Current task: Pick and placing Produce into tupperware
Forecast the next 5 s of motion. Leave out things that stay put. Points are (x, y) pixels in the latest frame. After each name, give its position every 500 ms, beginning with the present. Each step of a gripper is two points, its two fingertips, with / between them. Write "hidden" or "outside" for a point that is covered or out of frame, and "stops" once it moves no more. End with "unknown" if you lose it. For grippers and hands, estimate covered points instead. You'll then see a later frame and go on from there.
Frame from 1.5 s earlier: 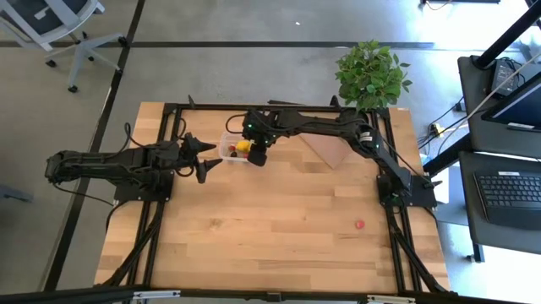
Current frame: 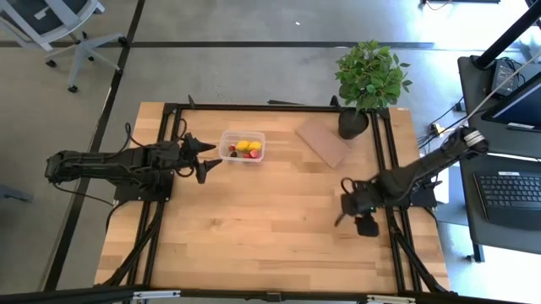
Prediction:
red strawberry: hidden hidden hidden hidden hidden (282, 150) (253, 130) hidden (248, 148) stops
robot's left gripper: (216, 147)/(222, 160) (215, 148)/(221, 161) (215, 148)/(221, 161) (215, 148)/(221, 161) (215, 148)/(221, 161) (215, 148)/(221, 160) (215, 148)/(221, 160) (215, 148)/(221, 160) (215, 147)/(221, 159) (213, 144)/(220, 156) (216, 133)/(223, 147)
robot's right gripper: (355, 224)/(354, 211) (363, 229)/(361, 216) (362, 230)/(360, 217) (360, 227)/(359, 218) (331, 230)/(330, 225) (277, 142)/(278, 136) (249, 135)/(251, 131) (250, 148)/(251, 144) (246, 148)/(250, 140) (256, 150)/(260, 139) (272, 149)/(275, 136)

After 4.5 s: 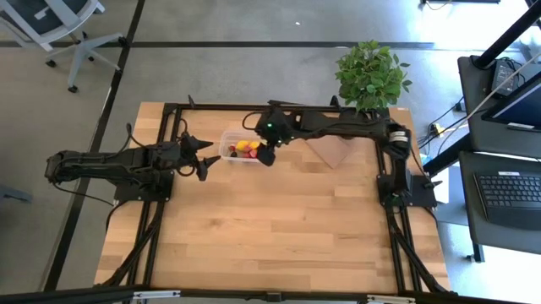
robot's left gripper: (213, 144)/(220, 156) (216, 133)/(223, 147) (214, 126)/(222, 141) (213, 130)/(220, 144) (205, 130)/(212, 143) (204, 134)/(212, 147) stops
robot's right gripper: (256, 150)/(260, 139) (272, 149)/(275, 136) (322, 143)/(326, 128) (346, 154)/(348, 141) (353, 156)/(355, 143) (350, 157)/(352, 145) (344, 158)/(346, 147) stops

